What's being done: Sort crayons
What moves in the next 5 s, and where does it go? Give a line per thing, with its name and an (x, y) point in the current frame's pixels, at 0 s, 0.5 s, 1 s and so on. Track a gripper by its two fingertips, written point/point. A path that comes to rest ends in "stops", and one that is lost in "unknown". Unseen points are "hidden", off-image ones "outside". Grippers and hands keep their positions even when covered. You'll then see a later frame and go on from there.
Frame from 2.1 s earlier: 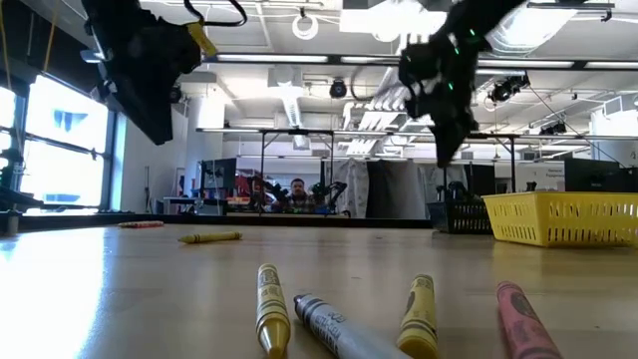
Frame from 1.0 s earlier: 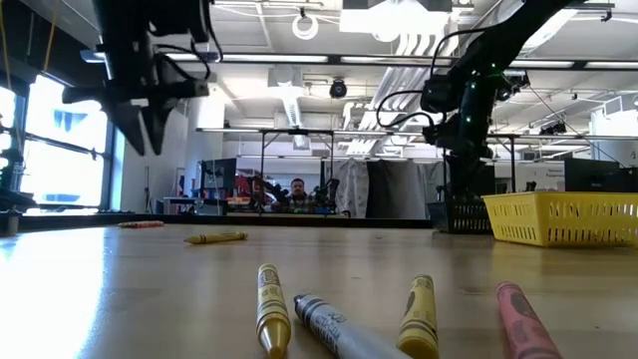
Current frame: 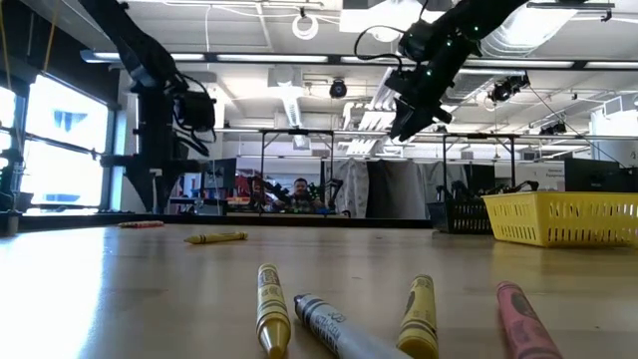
red-orange crayon: (142, 224) (142, 224) (142, 224) (143, 224) (153, 222) (172, 218) (269, 149) (334, 87) (343, 77) (349, 72) (359, 68)
robot's left gripper: (154, 208)/(163, 208) (150, 217)/(160, 218) (150, 217)/(160, 218) (148, 220)/(158, 221) (151, 225)/(159, 226) (158, 225)/(159, 225) (264, 164)/(264, 164) (337, 80)/(337, 80) (342, 80)/(342, 80) (351, 69)/(351, 69) (353, 66)/(353, 66)
robot's right gripper: (392, 138)/(399, 142) (393, 138)/(400, 141) (395, 139)/(402, 143) (396, 140)/(402, 143) (401, 143)/(408, 146) (419, 150)/(426, 153) (401, 129)/(409, 134) (348, 76)/(353, 84) (344, 69)/(349, 78) (341, 62)/(346, 71) (339, 60)/(340, 61)

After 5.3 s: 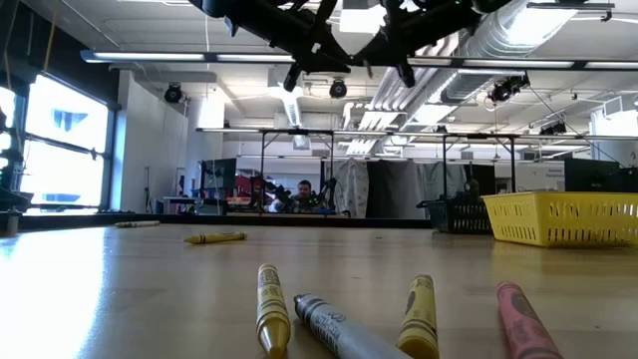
red-orange crayon: (366, 66) (554, 79) (554, 157) (538, 155) (533, 156) hidden hidden hidden hidden hidden hidden
robot's left gripper: (351, 69)/(354, 65) (349, 71)/(352, 65) (348, 71)/(351, 65) (350, 70)/(354, 63) (352, 76)/(356, 69) (323, 105)/(329, 98) (244, 147)/(249, 144) (213, 199)/(217, 199) (211, 243)/(217, 246) (210, 248)/(217, 251) (211, 255)/(212, 255)
robot's right gripper: (353, 63)/(354, 64) (523, 93)/(523, 94) (551, 171)/(550, 172) (525, 164)/(523, 165) (518, 162)/(515, 163) (542, 175)/(528, 180) (498, 148)/(486, 158) (468, 126)/(467, 139) (480, 122)/(477, 136) (482, 122)/(478, 136) (468, 138)/(467, 147)

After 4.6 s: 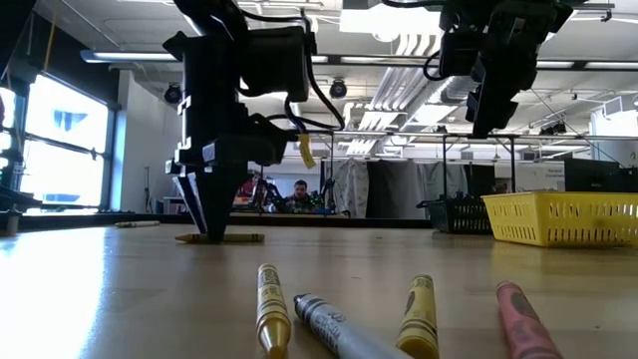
yellow crayon: (220, 238) (220, 238) (354, 127) (366, 106) (375, 97) (379, 94) (392, 103) (436, 155) (454, 193) hidden hidden
robot's left gripper: (210, 249)/(217, 253) (217, 248)/(218, 248) (357, 129)/(357, 129) (366, 110)/(366, 109) (375, 99)/(375, 99) (385, 86)/(385, 86) (384, 86)/(388, 83) (381, 91)/(390, 83) (374, 100)/(382, 92) (270, 145)/(279, 143) (176, 185)/(184, 188)
robot's right gripper: (482, 122)/(478, 136) (466, 139)/(465, 147) (402, 115)/(408, 125) (376, 79)/(382, 93) (376, 80)/(384, 96) (376, 80)/(383, 94) (380, 88)/(380, 89) (428, 158)/(429, 159) (448, 193)/(449, 194) (449, 183)/(456, 186) (395, 109)/(400, 114)

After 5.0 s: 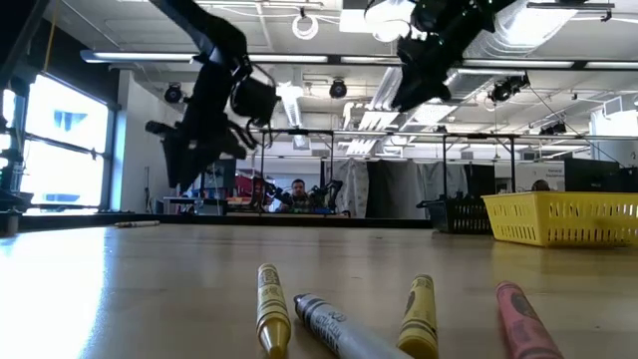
dark crayon with pale wrapper: (138, 224) (138, 224) (138, 224) (138, 224) (138, 224) (140, 224) (250, 164) (326, 97) (341, 80) stops
robot's left gripper: (176, 185)/(184, 188) (164, 200)/(172, 203) (157, 202)/(163, 204) (158, 206)/(164, 208) (155, 222)/(161, 223) (163, 224)/(164, 224) (248, 175)/(248, 175) (329, 88)/(329, 88) (346, 67)/(346, 67) (351, 63)/(351, 63) (355, 56)/(355, 55)
robot's right gripper: (395, 109)/(400, 114) (369, 79)/(374, 85) (365, 71)/(370, 78) (366, 75)/(372, 81) (367, 76)/(373, 82) (366, 75)/(372, 82) (376, 96)/(382, 102) (363, 94)/(370, 102) (342, 78)/(349, 90) (338, 70)/(344, 83) (340, 75)/(341, 76)

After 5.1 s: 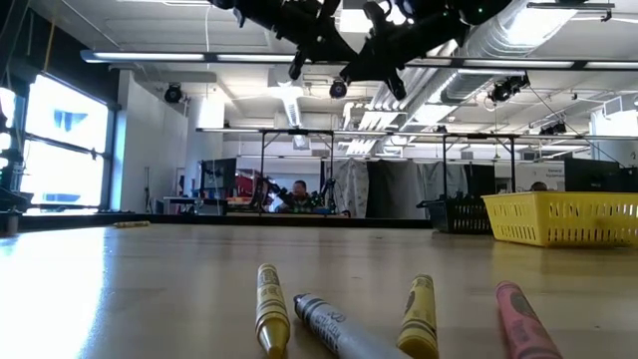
dark crayon with pale wrapper: (342, 81) (433, 99) hidden hidden hidden hidden hidden hidden hidden hidden hidden
robot's left gripper: (355, 57)/(356, 56) (323, 102)/(328, 97) (322, 104)/(327, 100) (295, 124)/(298, 122) (294, 129)/(296, 126) (279, 133)/(282, 130) (192, 115)/(193, 112) (131, 8)/(132, 0) outside outside outside
robot's right gripper: (342, 77)/(343, 78) (416, 103)/(416, 104) (543, 77)/(543, 78) outside outside outside outside (609, 112)/(605, 121) (531, 181)/(543, 193) (567, 246)/(567, 265) (525, 181)/(562, 223)

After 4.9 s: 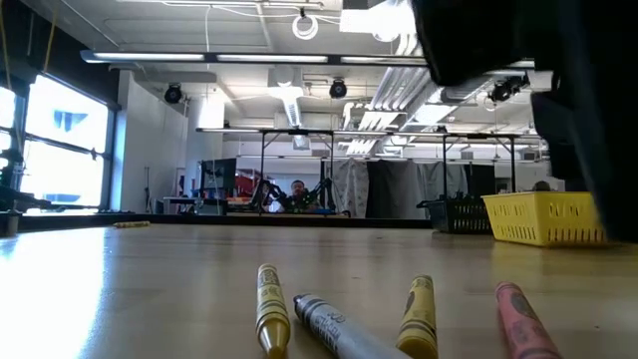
pink crayon: (524, 323) (524, 323) (524, 323) (524, 323) (580, 333) (422, 208) (385, 154) (413, 157) (441, 161) (506, 163) hidden
gray crayon: (344, 333) (344, 333) (344, 333) (327, 334) stops
yellow crayon: (420, 318) (420, 318) (420, 318) (391, 317) stops
robot's right gripper: (617, 176)/(609, 225) (429, 186)/(485, 216) (499, 214)/(581, 240) (482, 325)/(572, 345) (559, 303)/(567, 304) (411, 194)/(413, 194) (372, 146)/(373, 146) (362, 152)/(362, 152) (430, 161)/(431, 161) (496, 158)/(497, 158) (519, 161)/(529, 163)

